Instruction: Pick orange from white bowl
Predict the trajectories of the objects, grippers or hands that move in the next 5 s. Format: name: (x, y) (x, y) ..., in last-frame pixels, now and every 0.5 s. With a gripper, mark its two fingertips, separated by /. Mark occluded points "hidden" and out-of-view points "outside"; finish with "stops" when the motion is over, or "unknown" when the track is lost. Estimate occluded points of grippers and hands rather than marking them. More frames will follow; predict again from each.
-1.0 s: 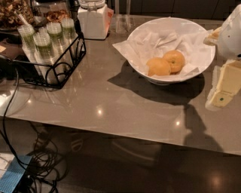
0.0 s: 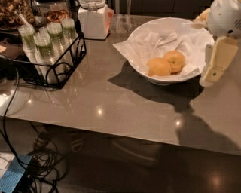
robot gripper: (205, 84)/(192, 25) (203, 67)/(191, 15) (207, 60)/(198, 8) (204, 63)/(198, 19) (198, 61)/(195, 27) (191, 62)/(190, 30) (181, 67)/(177, 38) (180, 69)/(175, 39) (179, 71)/(174, 42) (176, 74)/(170, 48) (173, 76)/(167, 54)

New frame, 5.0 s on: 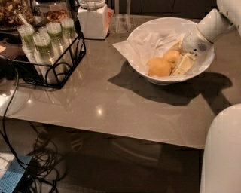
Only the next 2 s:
orange: (173, 61) (173, 62) (174, 62) (183, 53) (194, 41)
robot gripper: (173, 76)/(167, 54) (172, 73)/(168, 55) (172, 72)/(169, 55) (179, 64)/(178, 45) (188, 55)/(188, 33)

